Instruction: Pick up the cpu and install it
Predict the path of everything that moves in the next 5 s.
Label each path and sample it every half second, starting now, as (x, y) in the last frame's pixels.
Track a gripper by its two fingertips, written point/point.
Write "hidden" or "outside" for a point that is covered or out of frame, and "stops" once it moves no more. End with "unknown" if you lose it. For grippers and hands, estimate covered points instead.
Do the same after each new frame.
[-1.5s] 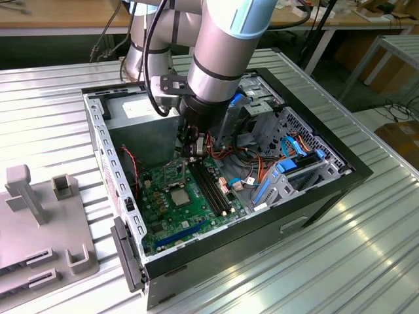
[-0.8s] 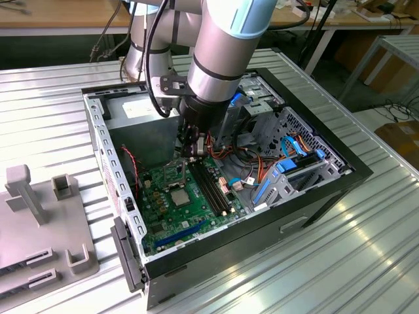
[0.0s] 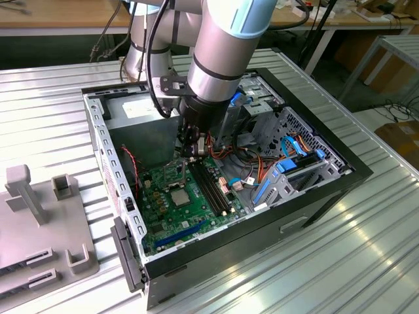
gripper: (186, 155)/(186, 156) (186, 155)/(186, 156) (186, 155)/(186, 156) (186, 155)/(186, 156) (187, 159)/(187, 160) (187, 160)/(187, 160) (188, 161)/(188, 161) (188, 161)/(188, 162) (189, 162)/(189, 163) stops

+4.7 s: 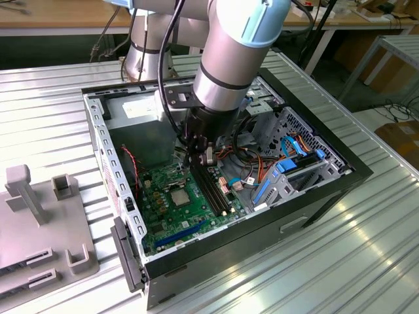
metal CPU socket retention bracket: (174, 178) (174, 179) (175, 182) (177, 189) (179, 195) stops
gripper: (189, 164)/(190, 164) (190, 165)/(190, 165) (191, 166)/(191, 166) (191, 166)/(191, 166) (191, 166)/(191, 166) (190, 167)/(190, 167) (184, 171)/(184, 171) (184, 174)/(184, 174) stops

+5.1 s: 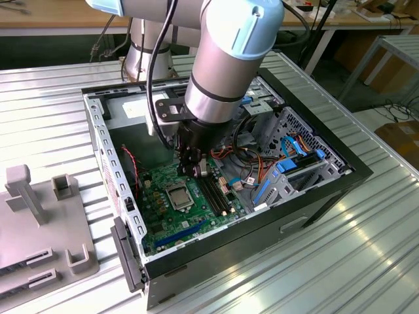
gripper: (183, 174)/(183, 174) (187, 173)/(187, 173) (196, 169)/(196, 169) (194, 166)/(194, 166) (193, 162)/(193, 162) (192, 160)/(192, 160) (192, 158)/(192, 158) (191, 156)/(191, 156) stops

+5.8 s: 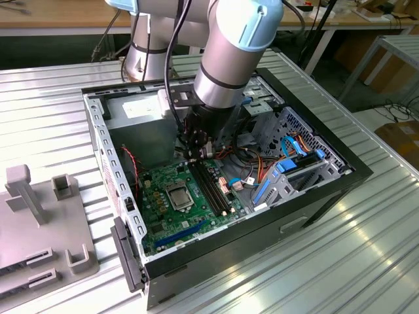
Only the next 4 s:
gripper: (189, 157)/(189, 158) (190, 159)/(190, 159) (190, 160)/(190, 160) (191, 162)/(191, 162) (191, 162)/(191, 163) (189, 163)/(189, 163) (189, 164)/(190, 164) (190, 166)/(190, 166) (192, 169)/(192, 170)

